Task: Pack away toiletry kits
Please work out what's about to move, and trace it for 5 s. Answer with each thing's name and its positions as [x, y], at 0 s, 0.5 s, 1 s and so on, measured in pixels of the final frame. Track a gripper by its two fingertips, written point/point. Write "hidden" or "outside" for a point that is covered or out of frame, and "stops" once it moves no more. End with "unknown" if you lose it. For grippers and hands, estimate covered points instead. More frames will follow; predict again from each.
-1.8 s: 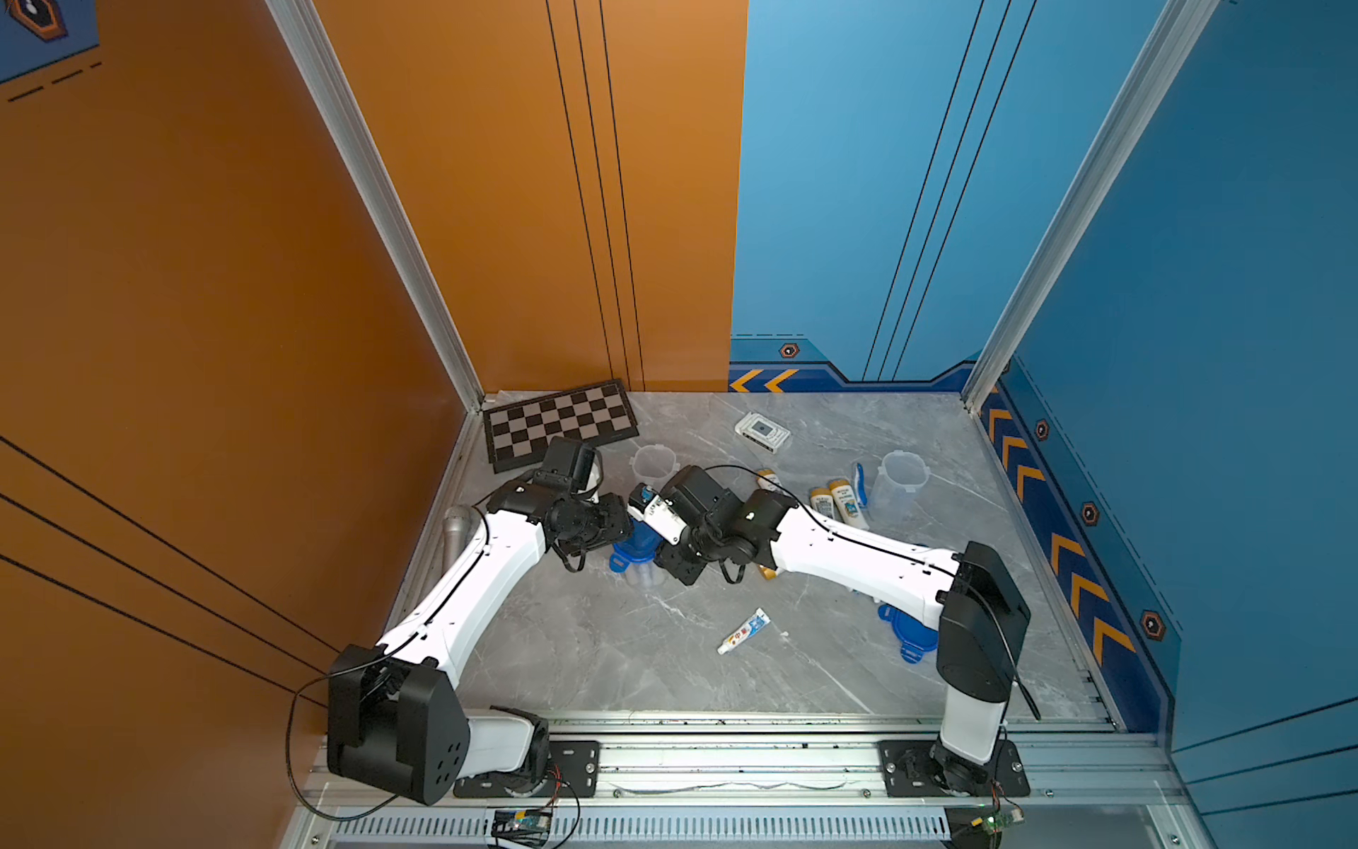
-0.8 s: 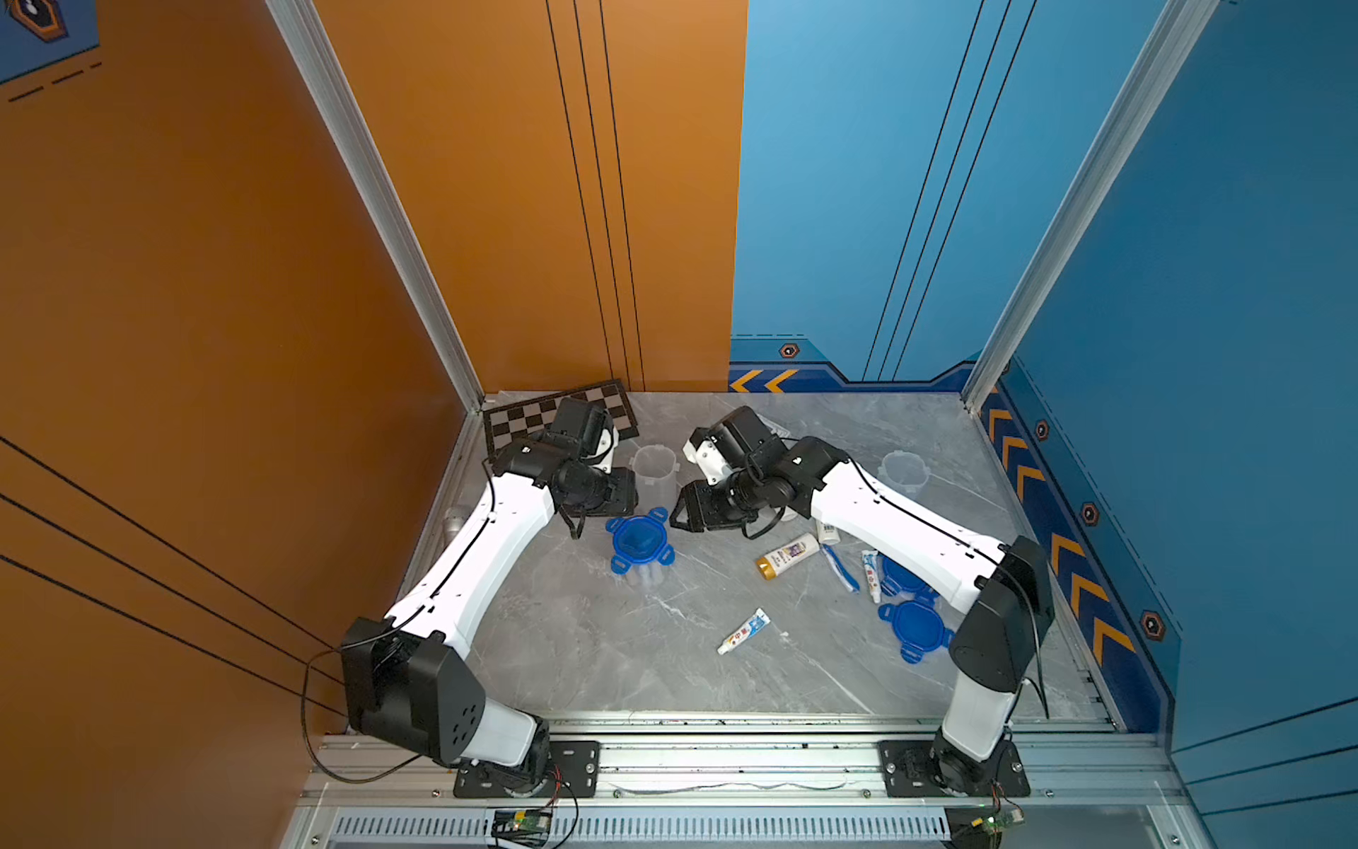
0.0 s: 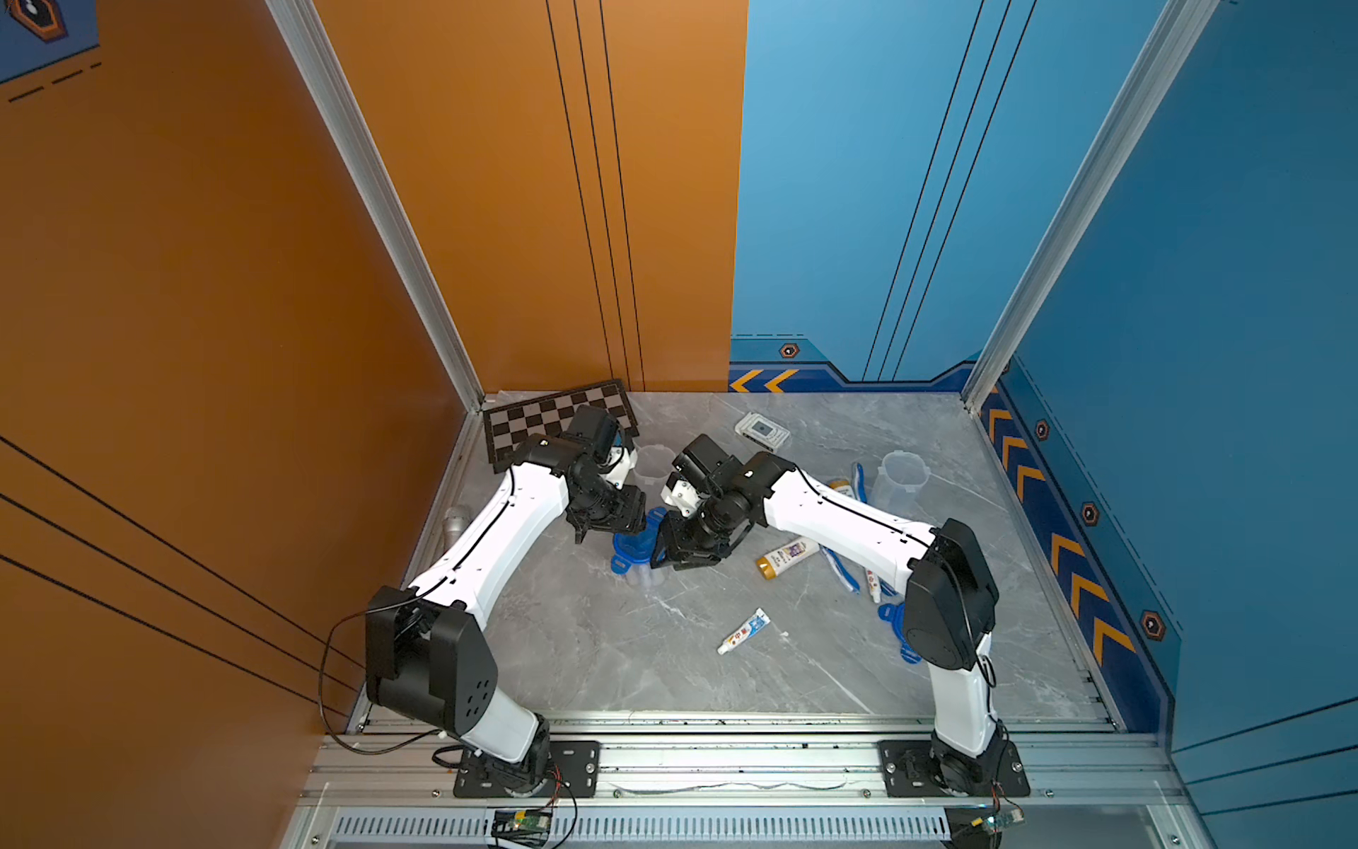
robot's left gripper: [613, 523]/[644, 526] [615, 527]/[645, 530] [617, 530]/[647, 533] [618, 533]/[650, 536] [616, 535]/[649, 537] [609, 542]/[644, 541] stops
robot's right gripper: [652, 565]/[674, 567] [652, 560]/[671, 563] [661, 549]/[685, 552] [660, 534]/[681, 537] [657, 528]/[680, 531] [655, 535]/[672, 536] [658, 535]/[671, 536] [663, 535]/[683, 537] [660, 542]/[687, 549] [660, 543]/[672, 546] [662, 543]/[673, 546]

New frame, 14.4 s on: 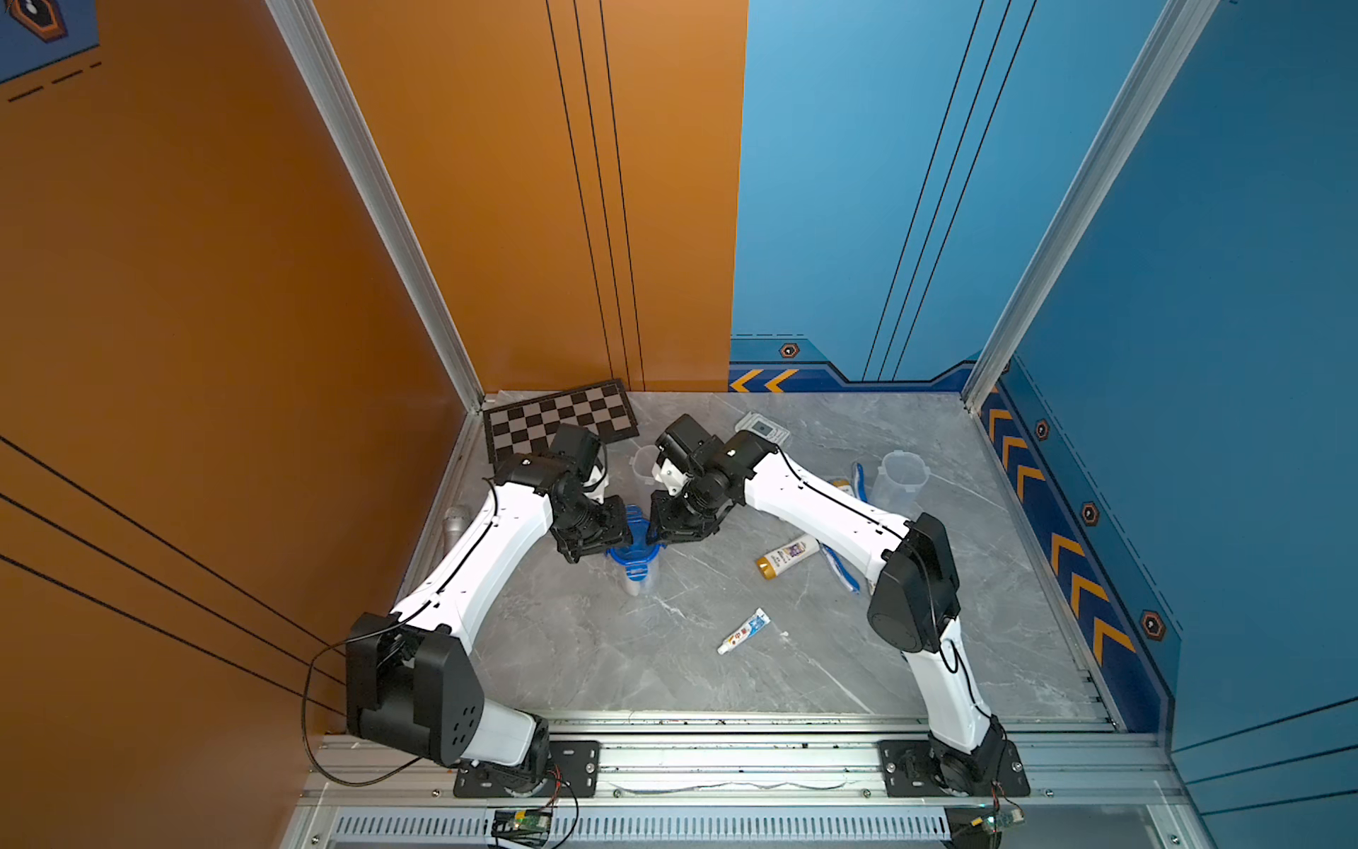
robot's left gripper: [609, 549]/[633, 542] [618, 546]/[640, 535] [616, 548]/[638, 537] [613, 549]/[639, 535] [601, 523]/[603, 521] [616, 524]/[616, 523] [607, 557]/[608, 557] [592, 520]/[624, 514] [612, 524]/[643, 521] [612, 534]/[644, 530] [613, 538]/[645, 532]
robot's right gripper: [646, 542]/[663, 543] [647, 540]/[666, 541] [639, 544]/[661, 547] [638, 545]/[662, 548] [647, 544]/[673, 543] [660, 559]/[683, 557] [660, 546]/[683, 545] [674, 544]/[701, 540] [666, 565]/[693, 561] stops

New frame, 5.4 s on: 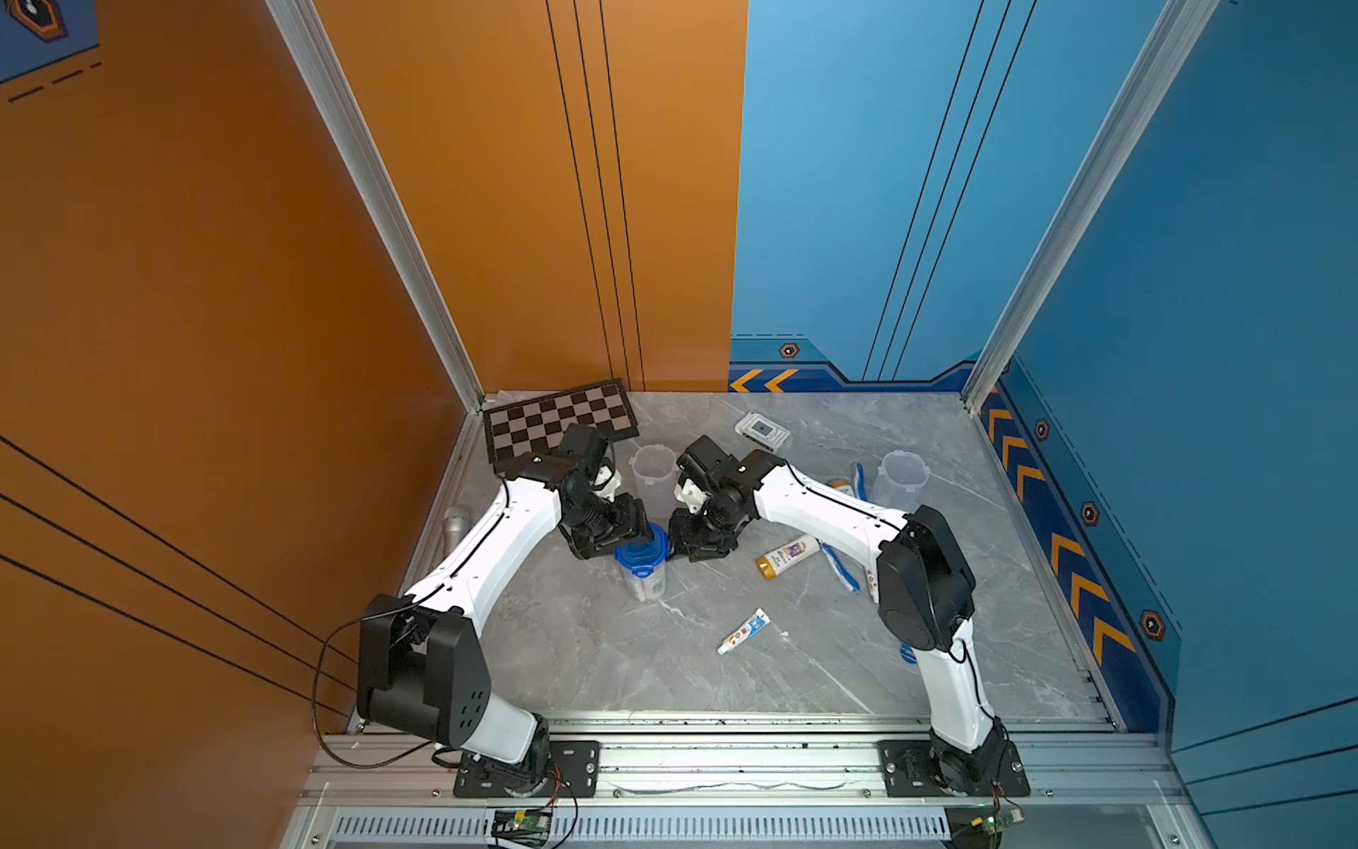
blue clip lid: [641, 548] [641, 550] [641, 553] [641, 554] [609, 539] [577, 499] [572, 486] stops
filled clear container: [645, 571] [645, 572] [645, 573] [645, 573] [615, 558] [585, 518] [579, 507] stops
clear plastic container: [654, 473] hidden hidden hidden [654, 473] [654, 473] [654, 473] [654, 473] [657, 475] [671, 481] [681, 500]
robot's left gripper: [620, 550]/[654, 538] [602, 545]/[656, 533] [613, 541]/[671, 539] [616, 548]/[670, 547] [593, 539]/[645, 533] [546, 490]/[595, 483] [538, 480]/[593, 475] [616, 460]/[659, 454] [634, 467]/[664, 464] [649, 470]/[654, 469] [666, 500]/[668, 500]
robot's right gripper: [665, 558]/[688, 560] [680, 566]/[706, 567] [708, 539]/[754, 545] [732, 516]/[776, 526] [741, 490]/[785, 501] [744, 479]/[790, 489] [741, 478]/[788, 488] [757, 495]/[808, 500] [769, 494]/[821, 500] [775, 509]/[827, 514] [764, 514]/[809, 510]

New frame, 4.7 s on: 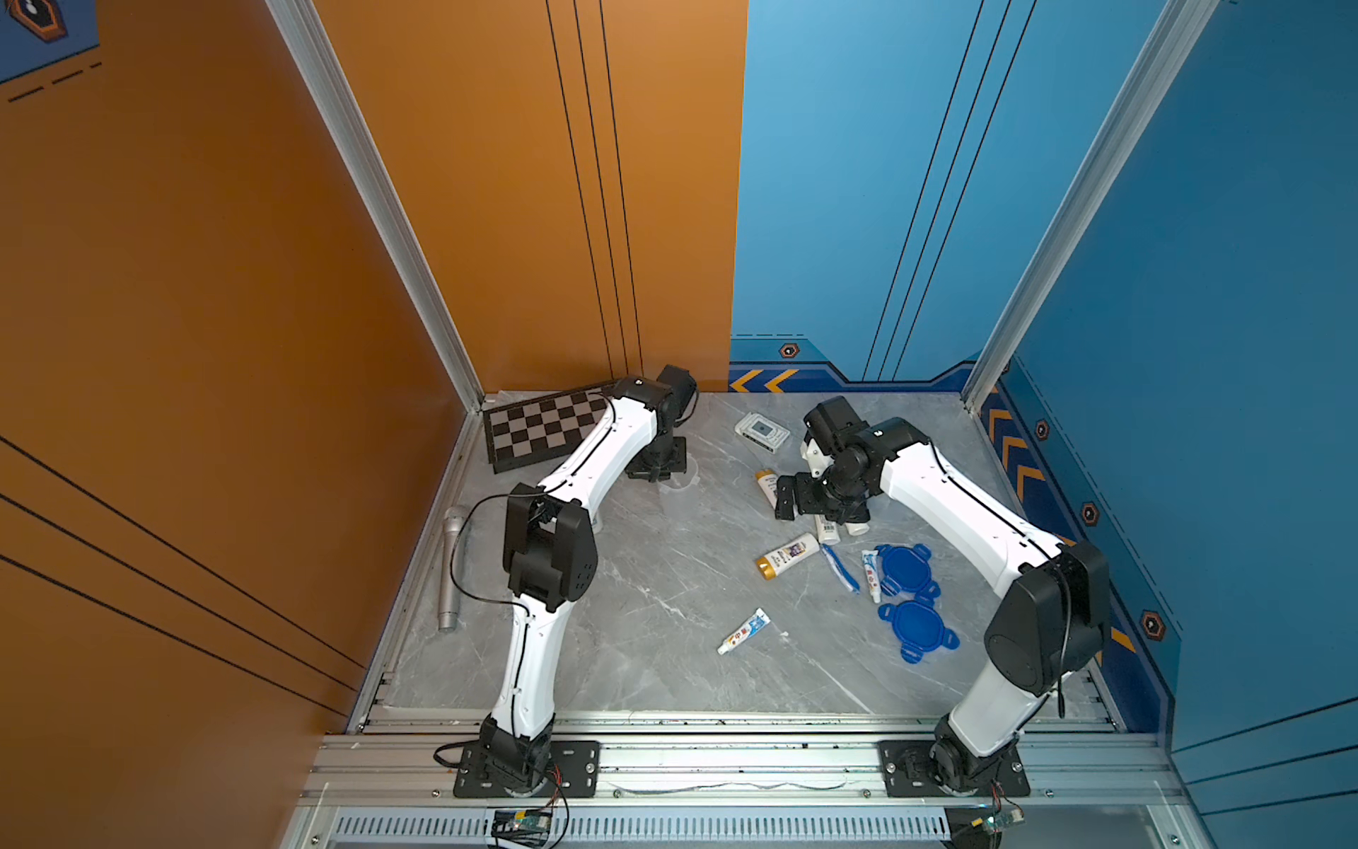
clear plastic container: [677, 484] [684, 510] [692, 536] [696, 552] stops
white bottle with orange cap: [777, 495] [776, 495] [775, 496] [766, 498] [746, 500] [727, 507] [709, 522] [694, 536] [694, 544] [694, 551] [696, 556]
robot's left gripper: [658, 479]/[659, 479] [669, 522]/[672, 522] [675, 540]/[678, 541] [658, 542]/[699, 546] [655, 508]/[707, 496] [698, 497]/[737, 485] [713, 500]/[724, 497] [687, 506]/[700, 509] [689, 515]/[701, 518] [695, 522]/[709, 525] [686, 514]/[733, 521]
robot's right gripper: [777, 515]/[829, 518] [759, 508]/[801, 502] [760, 507]/[792, 501] [767, 504]/[783, 501] [767, 495]/[784, 491] [718, 517]/[733, 508] [711, 523]/[742, 507] [800, 506]/[842, 506] [806, 527]/[842, 525] [814, 531]/[832, 530] [804, 520]/[821, 517]

